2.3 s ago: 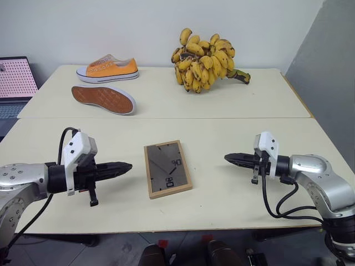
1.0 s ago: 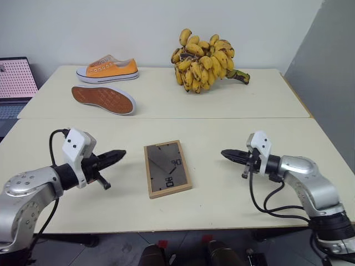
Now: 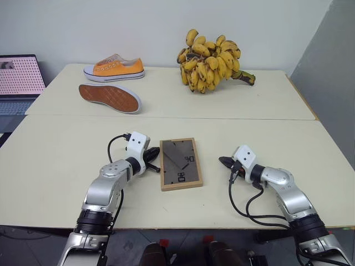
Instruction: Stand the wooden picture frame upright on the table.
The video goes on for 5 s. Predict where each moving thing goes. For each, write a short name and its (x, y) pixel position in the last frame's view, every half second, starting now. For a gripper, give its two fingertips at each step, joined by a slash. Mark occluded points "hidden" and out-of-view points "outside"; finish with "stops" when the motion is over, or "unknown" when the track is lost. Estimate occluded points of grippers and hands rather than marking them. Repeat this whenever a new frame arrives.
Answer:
wooden picture frame: (180, 163) (184, 163) (185, 163) (184, 163) (183, 164) (181, 165) (182, 166) (182, 166) (179, 165) (174, 158) (170, 147)
left gripper: (160, 149)/(160, 150) (163, 155)/(162, 157) (162, 165)/(160, 166) (166, 168)/(163, 170) (173, 170)/(168, 173) (176, 171)/(171, 174) (173, 177)/(168, 180) (172, 174)/(168, 177) (173, 168)/(170, 172) (171, 160)/(168, 165) (166, 151)/(163, 155)
right gripper: (219, 159)/(220, 158) (219, 158)/(220, 157) (224, 158)/(225, 157) (217, 158)/(218, 156) (206, 156)/(208, 155) (200, 155)/(202, 154) (213, 156)/(214, 155) (210, 160)/(211, 159) (201, 162)/(202, 161) (202, 161)/(204, 160) (211, 157)/(213, 156)

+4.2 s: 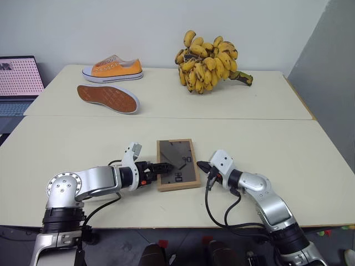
wooden picture frame: (177, 164) (172, 153) (168, 142) (163, 123) (182, 106) (186, 105) (190, 103) (192, 101) (192, 104) (185, 126) (187, 132)
left gripper: (174, 166)/(170, 171) (169, 157)/(166, 161) (164, 147)/(162, 151) (159, 131)/(157, 135) (175, 118)/(172, 120) (179, 116)/(176, 118) (183, 115)/(180, 116) (185, 112)/(181, 113) (185, 114)/(181, 115) (177, 133)/(174, 134) (179, 138)/(176, 139)
right gripper: (196, 163)/(198, 162) (206, 159)/(207, 158) (215, 156)/(216, 155) (224, 141)/(227, 139) (207, 99)/(214, 93) (199, 98)/(209, 90) (190, 98)/(203, 87) (191, 102)/(208, 88) (200, 109)/(218, 91) (232, 130)/(241, 108) (219, 129)/(227, 110)

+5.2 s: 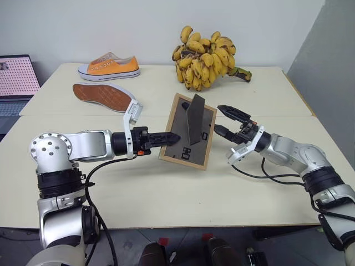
wooden picture frame: (189, 132) (191, 131) (192, 130) (192, 131) (190, 133) (183, 122) (174, 118) (176, 134) stops
left gripper: (181, 137)/(177, 139) (182, 137)/(178, 139) (183, 136)/(179, 138) (180, 134)/(175, 136) (175, 130)/(167, 133) (147, 142)/(136, 133) (133, 161)/(120, 152) (135, 159)/(121, 149) (141, 153)/(128, 143) (141, 149)/(128, 140) (145, 149)/(132, 139)
right gripper: (210, 125)/(217, 106) (208, 123)/(212, 109) (206, 122)/(207, 112) (204, 122)/(204, 114) (202, 123)/(202, 116) (194, 124)/(191, 123) (181, 134)/(175, 141) (181, 149)/(175, 155) (184, 149)/(177, 157) (200, 149)/(193, 161) (220, 147)/(214, 161)

